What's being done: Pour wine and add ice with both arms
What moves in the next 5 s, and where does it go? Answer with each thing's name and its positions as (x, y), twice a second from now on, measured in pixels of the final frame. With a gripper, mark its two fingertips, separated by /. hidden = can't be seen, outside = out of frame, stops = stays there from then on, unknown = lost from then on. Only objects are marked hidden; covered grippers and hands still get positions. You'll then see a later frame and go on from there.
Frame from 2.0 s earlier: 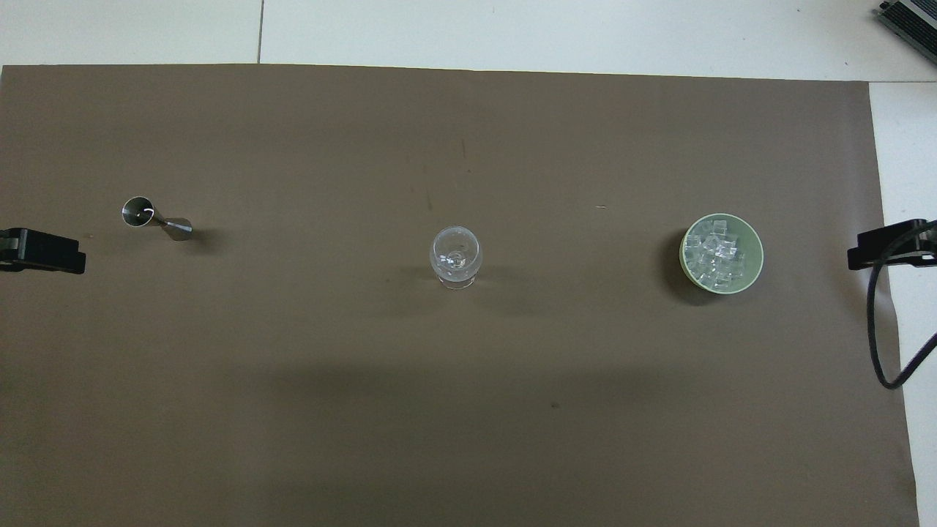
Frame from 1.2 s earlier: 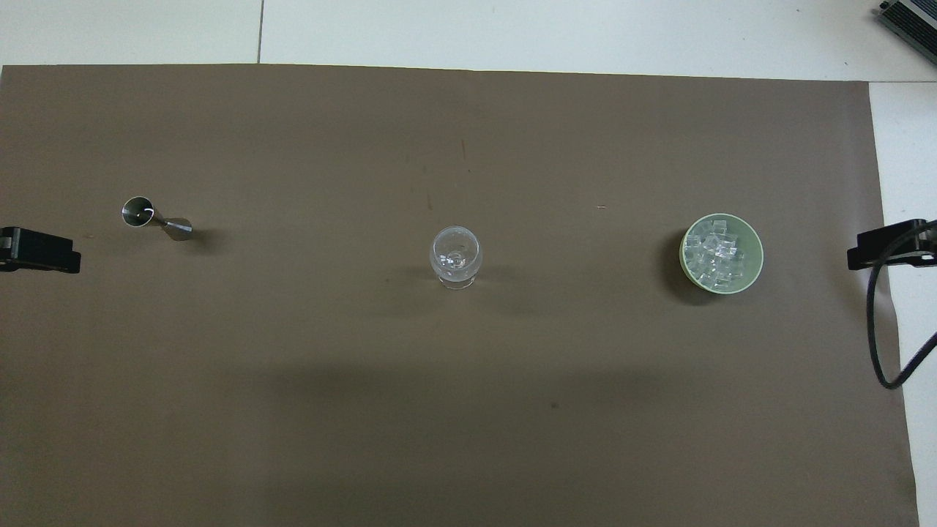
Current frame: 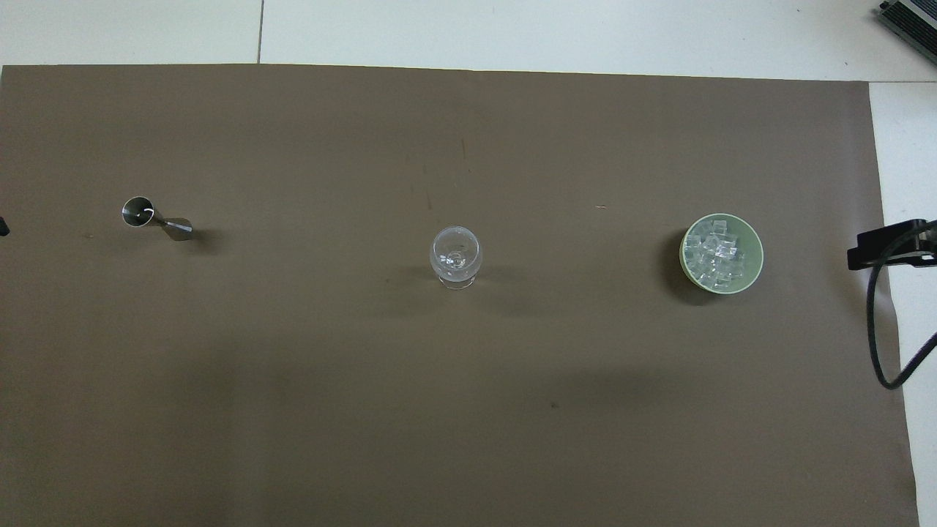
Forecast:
robot's left gripper: outside outside outside outside/(4, 205) outside/(33, 207) outside/(43, 228) (27, 195)/(68, 244) (53, 209)/(91, 256) (74, 220)/(108, 264) (91, 218)/(124, 260) (105, 216)/(138, 257)

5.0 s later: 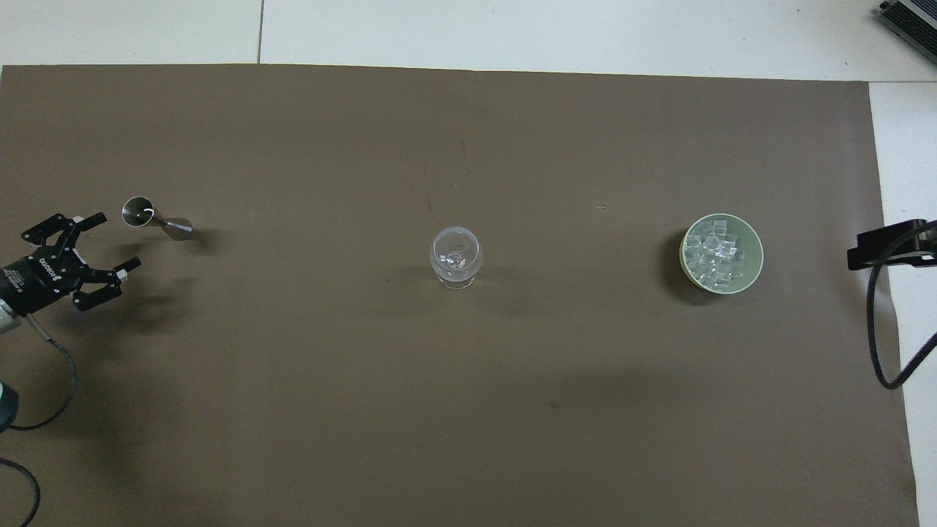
robot's left gripper: (103, 216)/(136, 256) (119, 219)/(150, 258) (128, 217)/(160, 255) (136, 212)/(168, 250) (141, 213)/(174, 251) (144, 211)/(176, 248) (147, 207)/(180, 244) (150, 205)/(180, 239) (151, 205)/(179, 236) (156, 208)/(176, 229) (155, 208)/(174, 229)

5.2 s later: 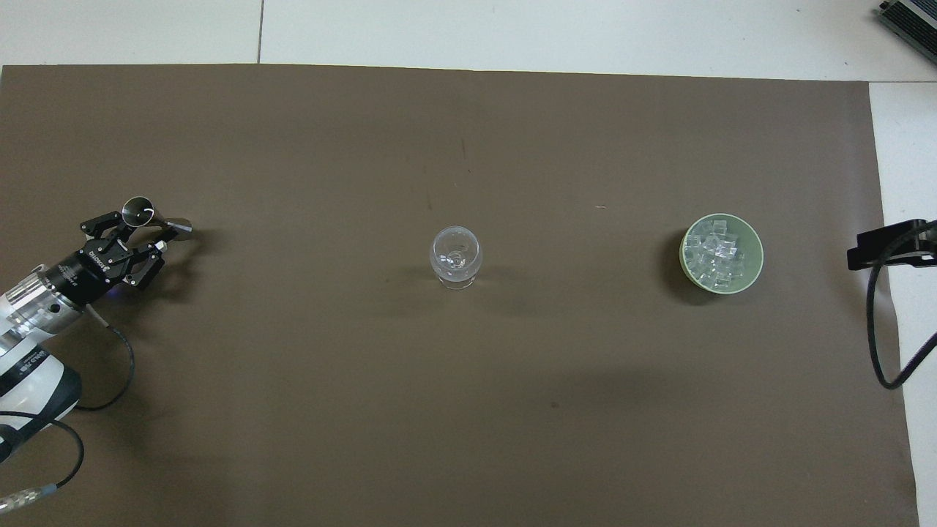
steel jigger: (157, 220) (157, 220) (157, 220) (157, 220) (156, 219) (155, 218) (155, 218) (154, 214) (160, 199) (191, 181) (248, 172)
robot's left gripper: (155, 208)/(174, 228) (156, 209)/(172, 226) (156, 209)/(171, 224) (158, 209)/(172, 223) (160, 210)/(171, 221) (161, 211)/(170, 220) (162, 211)/(170, 219) (159, 207)/(167, 216) (163, 191)/(172, 200) (196, 172)/(205, 182) (250, 164)/(260, 174)

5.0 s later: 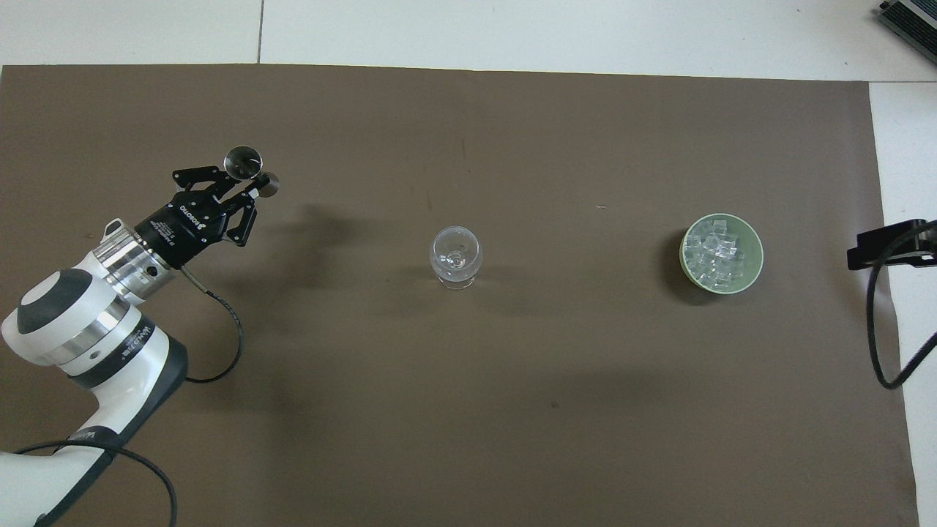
steel jigger: (252, 171) (315, 179) (341, 187) (362, 194) (381, 204) (397, 215) (406, 223) (412, 230) (414, 231) (414, 227) (414, 223)
robot's left gripper: (255, 164)/(264, 174) (318, 172)/(328, 182) (341, 180)/(351, 190) (359, 187)/(369, 198) (373, 194)/(383, 205) (389, 206)/(398, 218) (396, 212)/(404, 224) (402, 218)/(410, 230) (403, 219)/(410, 231) (402, 214)/(409, 226) (401, 205)/(407, 218)

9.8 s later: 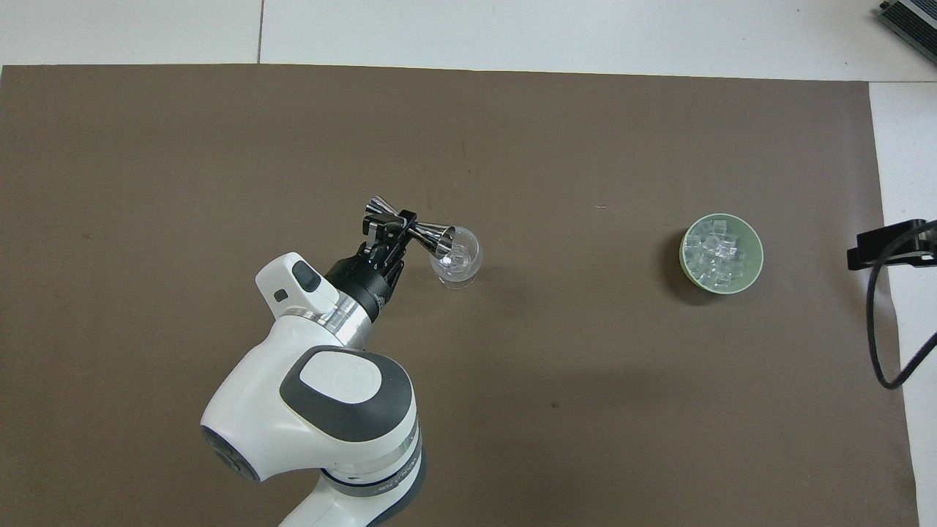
steel jigger: (411, 225) (408, 221) (411, 220) (409, 217) (414, 215) (419, 214) (423, 216) (423, 217) (420, 213) (362, 183) (277, 158)
robot's left gripper: (409, 212)/(409, 223) (407, 207)/(407, 219) (411, 206)/(410, 217) (410, 204)/(408, 215) (415, 199)/(412, 210) (419, 198)/(415, 208) (427, 201)/(421, 211) (427, 202)/(420, 211) (426, 201)/(419, 210) (361, 169)/(360, 180) (263, 134)/(269, 146)
robot's right gripper: outside/(856, 259) outside/(856, 259) outside/(856, 259) outside/(856, 259) outside/(856, 259) (935, 263)/(850, 259) (935, 257)/(849, 253) (925, 260)/(841, 257) (922, 257)/(839, 254) (903, 244)/(822, 244) (848, 222)/(780, 239)

